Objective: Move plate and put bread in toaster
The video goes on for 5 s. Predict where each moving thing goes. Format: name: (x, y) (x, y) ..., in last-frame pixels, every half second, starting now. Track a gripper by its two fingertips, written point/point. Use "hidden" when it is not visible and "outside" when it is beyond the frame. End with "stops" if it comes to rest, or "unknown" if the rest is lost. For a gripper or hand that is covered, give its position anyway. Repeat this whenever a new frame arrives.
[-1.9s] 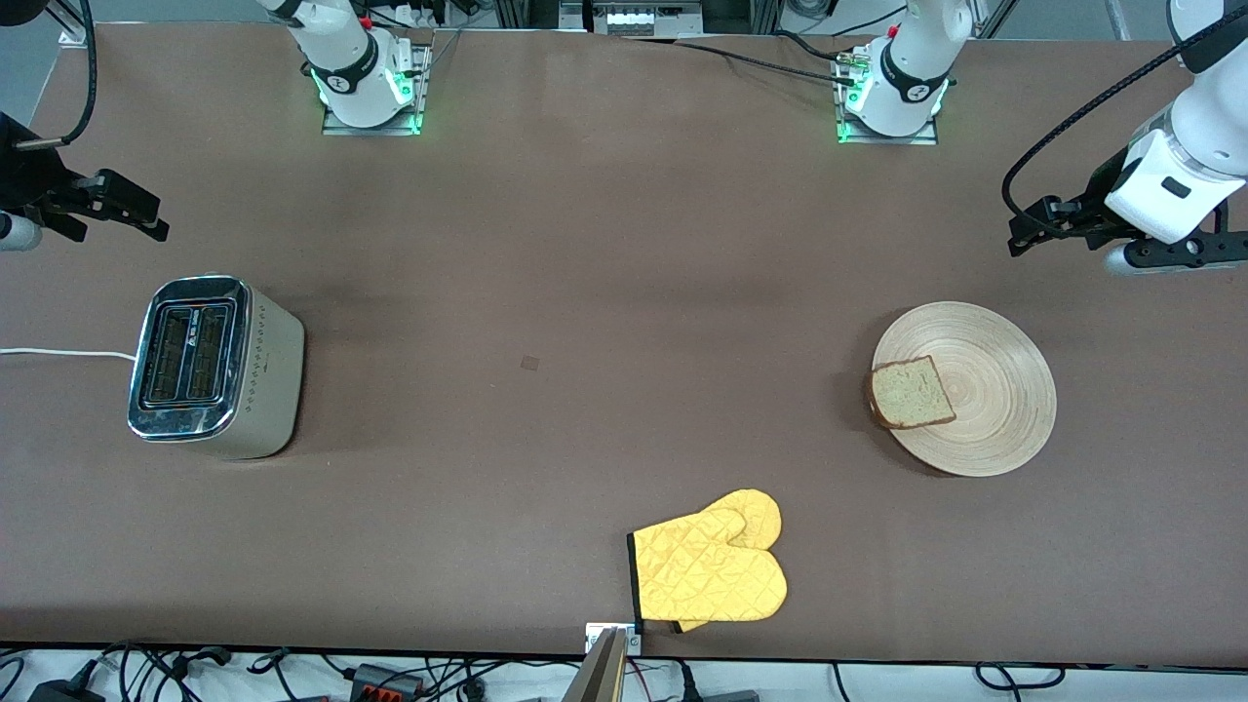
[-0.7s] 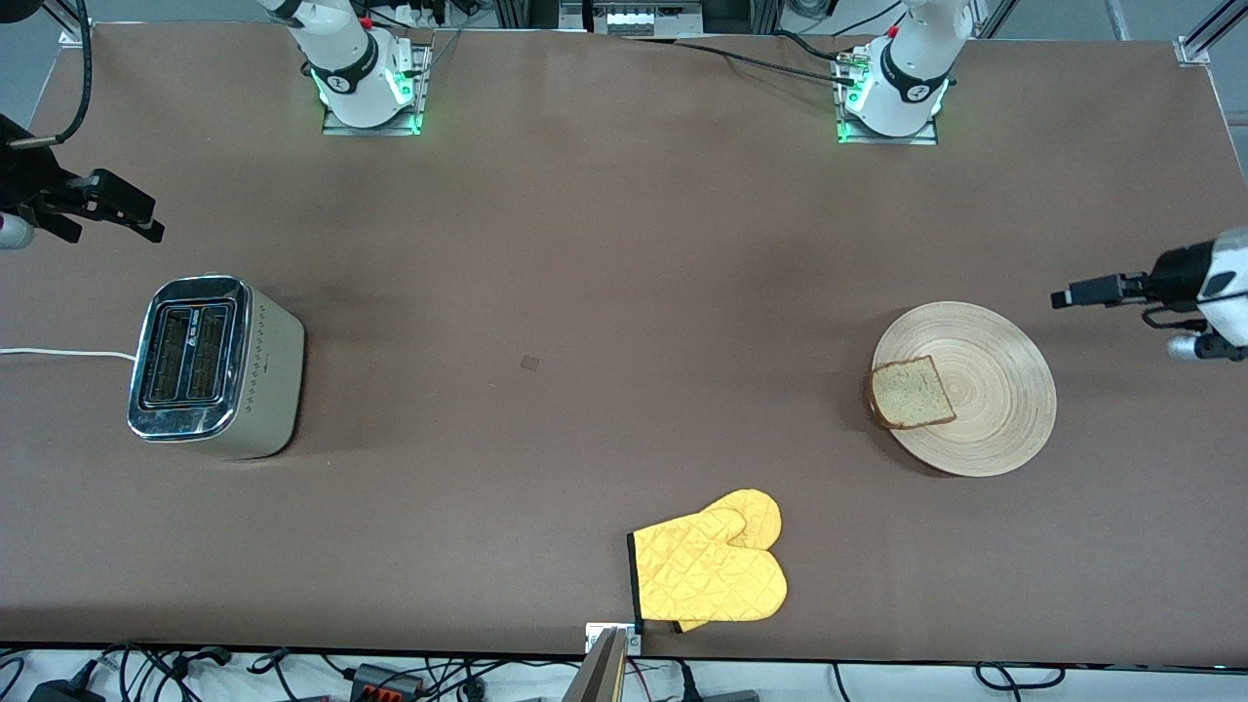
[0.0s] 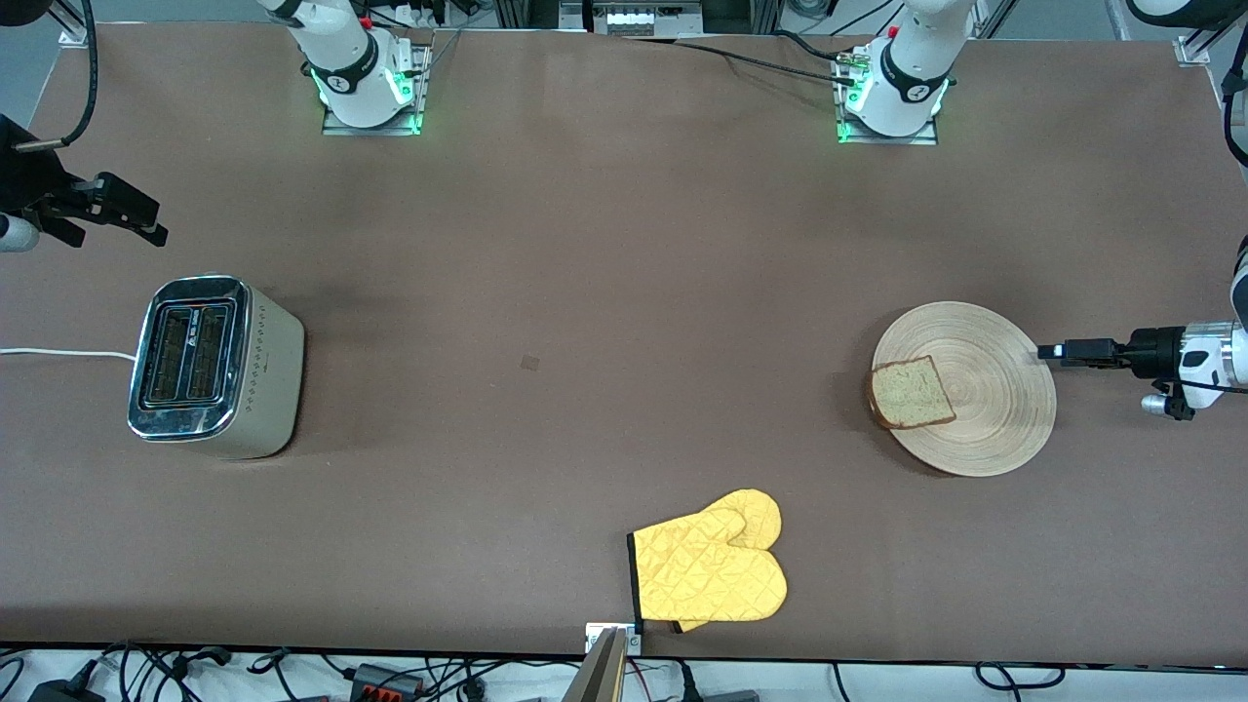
round wooden plate: (963, 388) (957, 390) (957, 390) (942, 392) (864, 401) (723, 387) (581, 367) (562, 351) stops
slice of bread: (911, 392) (907, 396) (906, 396) (880, 388) (804, 394) (663, 374) (522, 354) (507, 338) stops
robot's left gripper: (1039, 352)/(1060, 359) (1020, 359)/(1034, 365) (1015, 362)/(1027, 368) (1013, 370)/(1015, 371) (944, 384)/(944, 385) (790, 378)/(790, 380) (656, 361)/(658, 362) (640, 347)/(642, 349) (636, 346)/(640, 349) (666, 360)/(676, 367) (809, 373)/(820, 384)
robot's right gripper: (85, 241)/(160, 240) (83, 244)/(158, 244) (83, 244)/(159, 243) (83, 244)/(158, 243) (83, 244)/(158, 243) (82, 244)/(158, 243) (111, 259)/(182, 258) (152, 277)/(221, 273) (254, 318)/(315, 308) (356, 336)/(404, 327) (415, 341)/(453, 337)

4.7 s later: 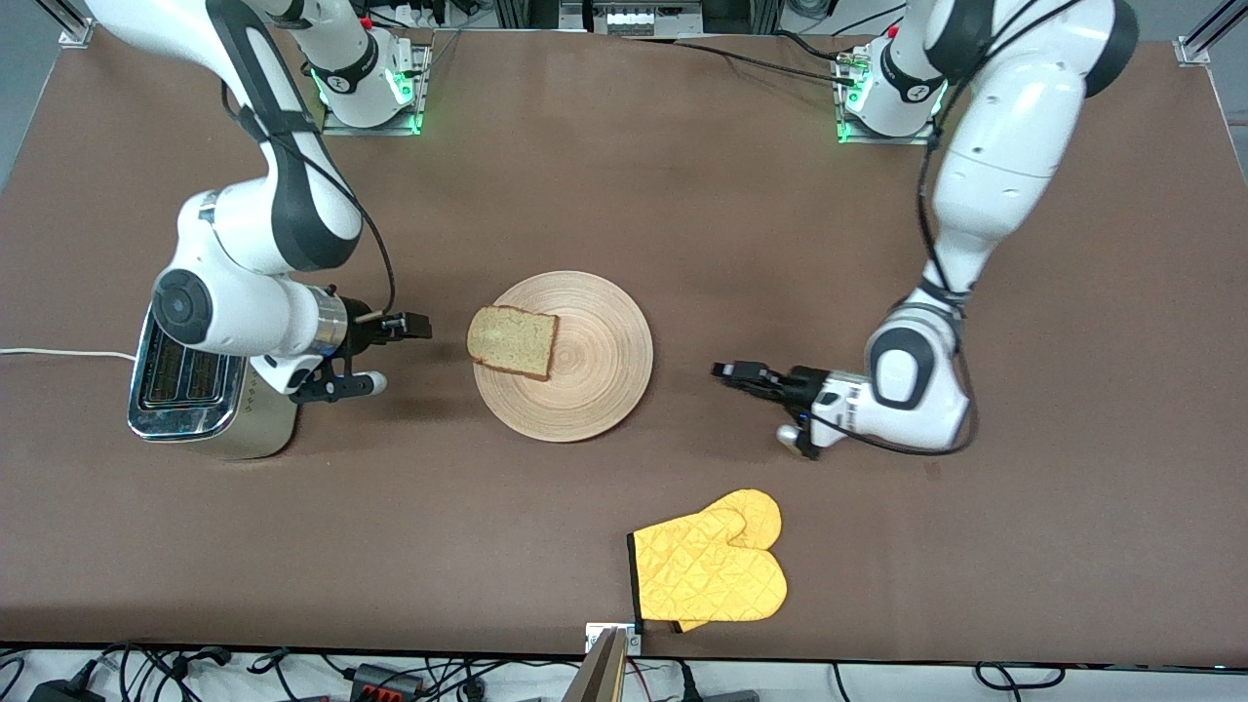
slice of bread: (513, 341) (513, 341) (513, 341) (513, 341) (513, 341) (513, 341) (510, 343) (452, 354) (317, 348) (226, 339) (162, 335)
robot's left gripper: (713, 368)/(723, 377) (873, 372)/(888, 384) (990, 343)/(1033, 366) (1058, 311)/(1121, 338) (1046, 304)/(1124, 310) (1029, 257)/(1103, 256) (1023, 260)/(1096, 258) (1024, 261)/(1097, 259) (1023, 260)/(1096, 259) (1013, 254)/(1086, 253) (1007, 253)/(1080, 253)
robot's right gripper: (384, 337)/(427, 331) (427, 341)/(465, 339) (449, 336)/(483, 334) (460, 331)/(491, 331) (460, 332)/(484, 333) (466, 332)/(477, 333) (470, 333)/(472, 333) (419, 339)/(422, 339) (258, 325)/(261, 325) (129, 310)/(133, 310) (102, 316)/(107, 316)

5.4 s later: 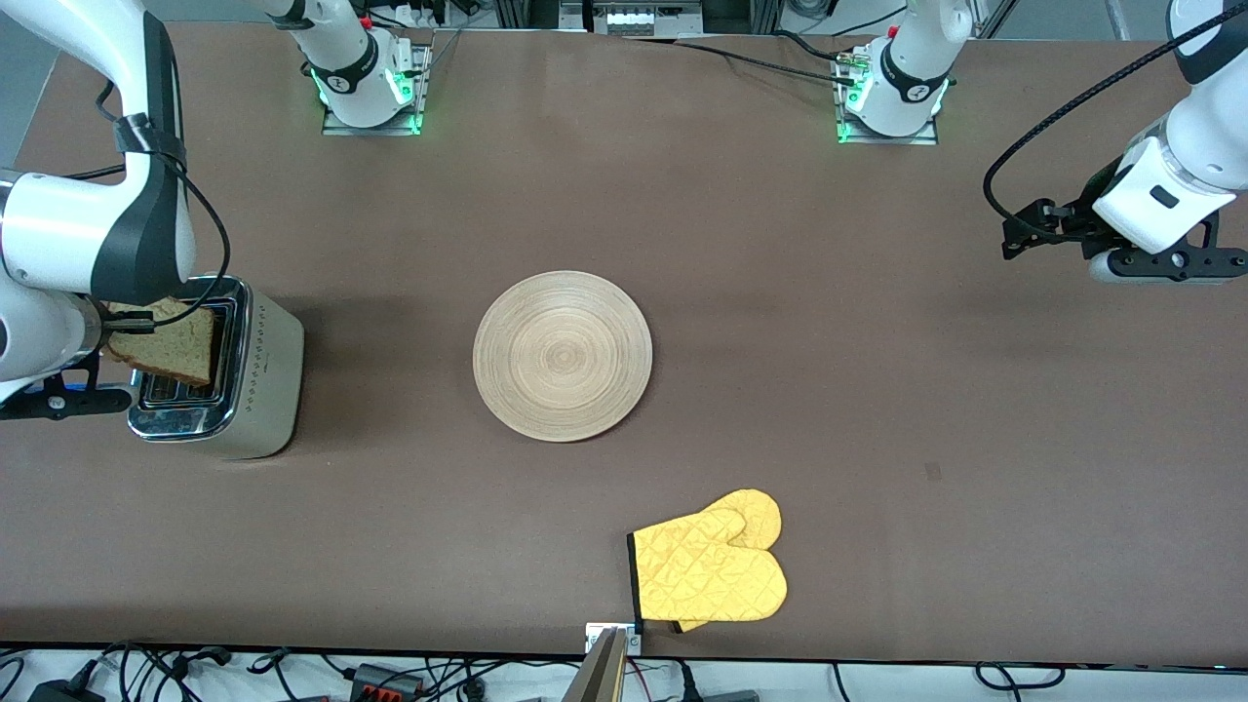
slice of bread: (162, 339) (170, 341) (178, 345) (186, 351) stops
robot's right gripper: (108, 320)/(112, 320) (115, 320)/(120, 320) (127, 325)/(131, 325) (140, 336)/(163, 336) (98, 336)/(179, 337) (124, 331)/(199, 331) (105, 332)/(181, 334) (64, 337)/(138, 342) (54, 310)/(128, 315) (72, 271)/(148, 275) (86, 247)/(159, 250)

